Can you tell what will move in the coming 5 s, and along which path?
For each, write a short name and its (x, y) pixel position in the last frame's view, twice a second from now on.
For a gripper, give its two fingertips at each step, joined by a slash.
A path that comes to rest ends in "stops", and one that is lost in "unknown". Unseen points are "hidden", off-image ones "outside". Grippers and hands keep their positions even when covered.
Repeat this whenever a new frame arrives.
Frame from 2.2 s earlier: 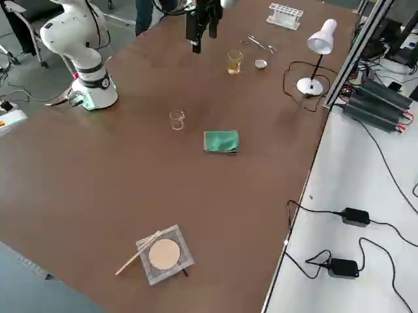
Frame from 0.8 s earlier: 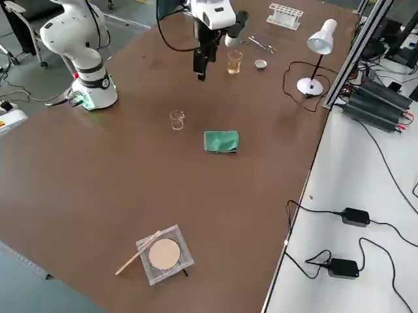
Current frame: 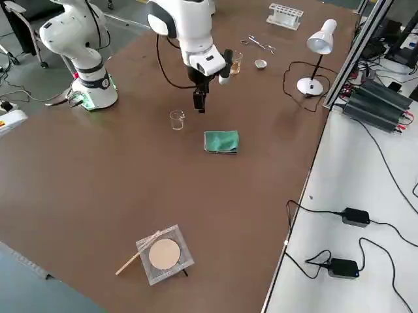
robot's left gripper: outside outside outside outside/(295, 2) (282, 1)/(292, 4) (284, 2)/(292, 5) (285, 2)/(292, 4) (286, 3)/(291, 4) (287, 3)/(291, 4) (287, 3)/(290, 4) outside/(291, 1)
robot's right gripper: (202, 112)/(206, 94) (202, 119)/(202, 101) (196, 128)/(192, 109) (189, 142)/(178, 126) (187, 138)/(174, 124) (185, 133)/(169, 123) (181, 134)/(165, 125) (180, 132)/(163, 124) (180, 131)/(164, 123) (182, 128)/(164, 120) (183, 127)/(166, 120)

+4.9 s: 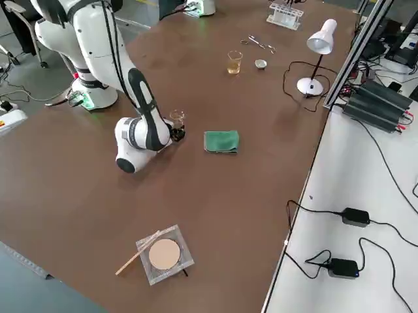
small clear glass beaker: (177, 120) (177, 120) (177, 120) (177, 120) (176, 119) (177, 119) (179, 118) (184, 114) (190, 106) (197, 97) (203, 88)
clear glass test tube: (287, 10) (288, 4) hidden hidden hidden hidden (287, 2) (285, 8) (280, 14) (273, 20) (267, 25)
robot's left gripper: (288, 1)/(291, 1) outside outside outside outside outside outside outside/(287, 1) (278, 12)/(282, 13) (270, 20)/(274, 22) (261, 29)/(265, 30)
robot's right gripper: (183, 127)/(166, 120) (184, 125)/(166, 119) (184, 125)/(167, 119) (185, 123)/(168, 117) (185, 123)/(169, 118) (184, 121)/(173, 117) (185, 119)/(178, 116) (189, 115)/(182, 112) (197, 107)/(190, 104) (203, 99)/(197, 95) (208, 89)/(202, 85)

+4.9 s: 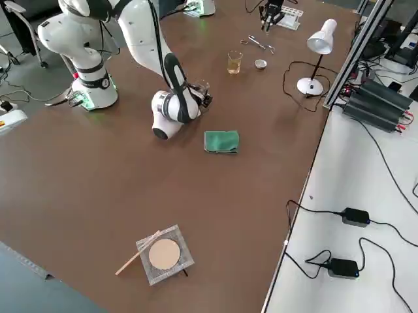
small clear glass beaker: (202, 89) (207, 84) (211, 78) (216, 72) stops
clear glass test tube: (268, 24) (262, 28) (255, 33) (248, 37) (245, 37) (243, 38) (242, 40) (241, 42) (241, 42) (243, 41) (244, 39)
robot's left gripper: (264, 28)/(267, 29) (258, 37)/(262, 38) (247, 43)/(250, 44) (244, 44)/(247, 46) (242, 44)/(245, 45) (241, 43)/(245, 44) (241, 44)/(244, 44) (240, 47)/(243, 47) (241, 46)/(244, 47) (240, 46)/(243, 47) (243, 42)/(246, 43)
robot's right gripper: (207, 90)/(201, 86) (213, 83)/(207, 79) (218, 78)/(213, 74) (221, 73)/(216, 69) stops

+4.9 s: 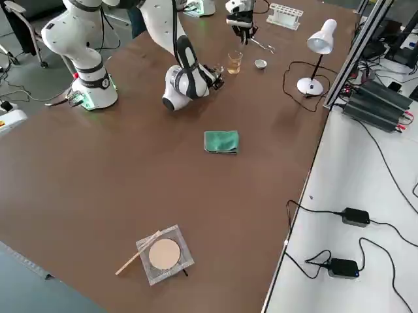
small clear glass beaker: (216, 73) (216, 73) (216, 73) (217, 72) (218, 68) (220, 62) (222, 54) (225, 45) (228, 38) stops
clear glass test tube: (244, 40) (245, 38) (247, 36) (255, 34) (269, 27) (290, 13) (304, 3) (305, 0) hidden hidden hidden
robot's left gripper: (243, 42)/(246, 43) (242, 42)/(246, 43) (243, 42)/(247, 43) (243, 43)/(247, 43) (269, 30)/(272, 32) (289, 17)/(293, 19) (301, 3)/(305, 4) outside outside outside outside
robot's right gripper: (221, 74)/(216, 70) (221, 74)/(216, 70) (221, 74)/(216, 70) (221, 74)/(216, 70) (223, 70)/(218, 65) (224, 64)/(220, 59) (227, 55)/(223, 50) (229, 46)/(225, 40) (233, 40)/(229, 34) stops

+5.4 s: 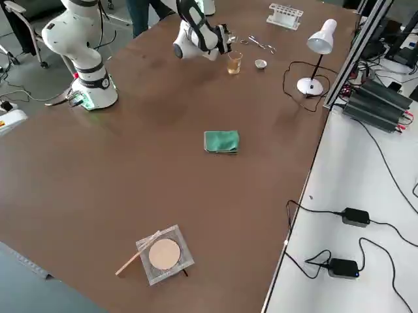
clear glass test tube: (291, 0) (290, 1) (289, 2) (289, 4) (289, 7) (289, 9) (288, 11) (287, 13) stops
robot's left gripper: outside outside outside outside outside outside outside (287, 1)/(290, 2) (285, 1)/(292, 3) outside outside

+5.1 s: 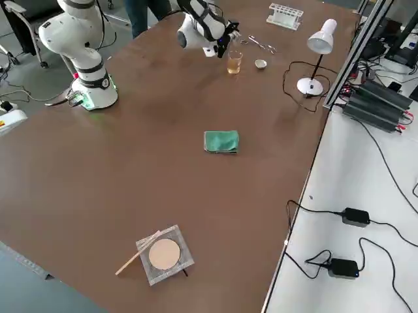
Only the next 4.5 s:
robot's right gripper: (235, 36)/(238, 30) (235, 35)/(238, 29) (235, 35)/(238, 30) (234, 36)/(238, 30) (234, 34)/(239, 30) (235, 33)/(240, 29) (238, 34)/(242, 28) (237, 37)/(240, 30) (238, 38)/(240, 31) (245, 47)/(246, 39)

